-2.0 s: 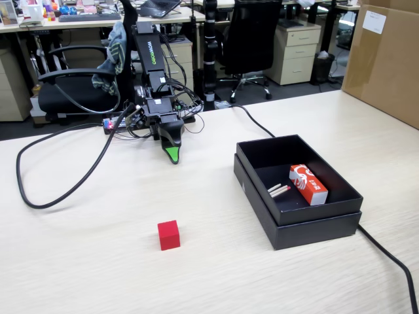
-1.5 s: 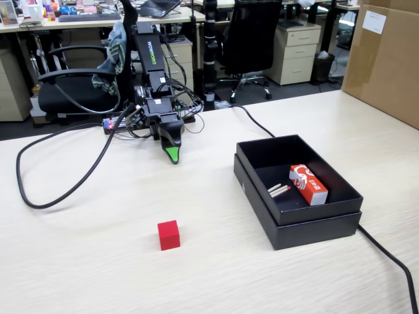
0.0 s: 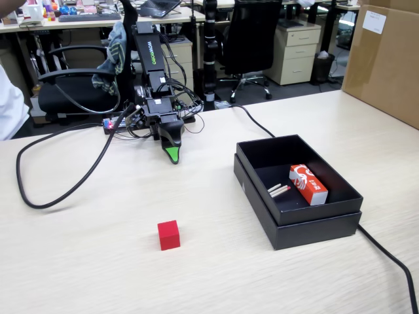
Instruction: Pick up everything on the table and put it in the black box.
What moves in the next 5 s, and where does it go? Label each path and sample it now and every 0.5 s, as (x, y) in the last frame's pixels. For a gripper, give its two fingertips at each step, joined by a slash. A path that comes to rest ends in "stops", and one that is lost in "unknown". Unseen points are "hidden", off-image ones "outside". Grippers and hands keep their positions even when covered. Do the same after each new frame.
red cube: (169, 235) (169, 235) (169, 235) (169, 235) (169, 235) (169, 235) (169, 235) (168, 232) (163, 215) (186, 159) (263, 153)
black robot gripper: (175, 163)/(178, 145) (168, 152)/(171, 147) (160, 128)/(162, 124) (161, 181)/(164, 182) (164, 215)/(167, 224) (168, 226)/(173, 243) (168, 227)/(174, 247) (167, 227)/(170, 243) (162, 215)/(164, 228) (185, 163)/(190, 171) (258, 156)/(272, 162)

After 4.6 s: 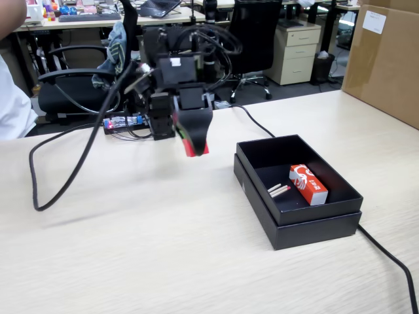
red cube: (195, 144) (280, 156) (270, 170) (273, 176) stops
black robot gripper: (194, 148)/(200, 154) (274, 158)/(290, 164) (264, 171)/(282, 177) (263, 166)/(291, 170) (240, 146)/(268, 141) (172, 173)/(181, 173) (170, 164)/(176, 158) (168, 158)/(173, 146) (169, 161)/(172, 144) (171, 164)/(172, 142) (171, 164)/(172, 142)

